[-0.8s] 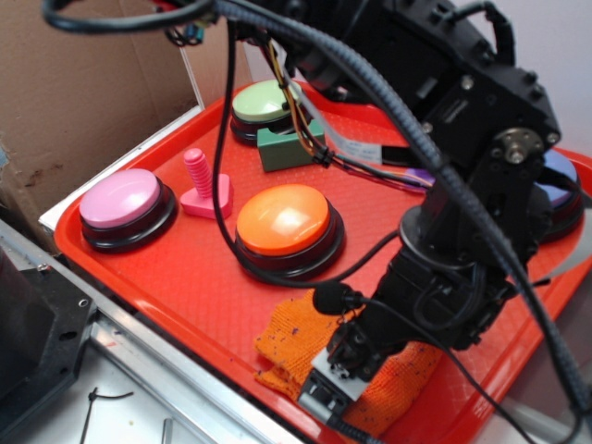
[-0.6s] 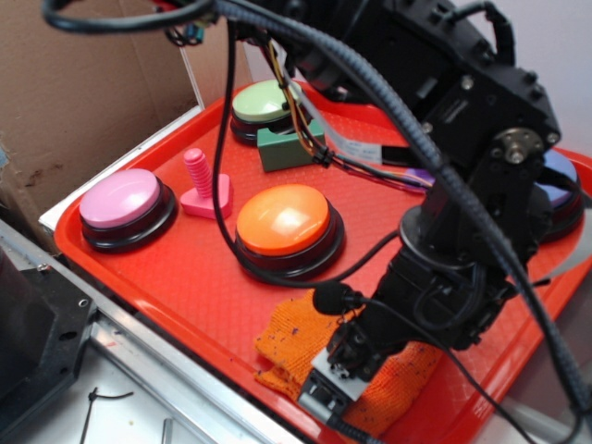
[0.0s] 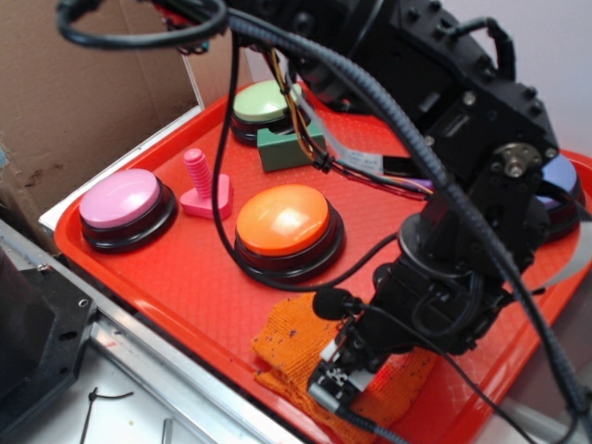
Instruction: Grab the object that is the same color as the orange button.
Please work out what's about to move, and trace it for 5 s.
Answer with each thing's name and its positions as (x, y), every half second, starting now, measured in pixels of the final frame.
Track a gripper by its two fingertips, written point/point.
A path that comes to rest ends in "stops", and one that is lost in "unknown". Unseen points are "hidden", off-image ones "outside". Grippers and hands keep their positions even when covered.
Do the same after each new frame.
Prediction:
orange speckled cloth: (344, 364) (341, 362) (332, 360) (311, 337) (273, 290) (249, 227) (264, 201) (280, 101) (269, 67) (239, 97) (191, 147)
black robot gripper: (342, 390)/(381, 340) (346, 375)/(367, 350) (333, 365)/(356, 340) (305, 334)/(328, 310) (259, 282)/(282, 259) (227, 214)/(252, 191) (240, 183)/(265, 162) (256, 68)/(279, 49) (244, 22)/(267, 9) (213, 51)/(237, 37) (167, 108)/(191, 91)

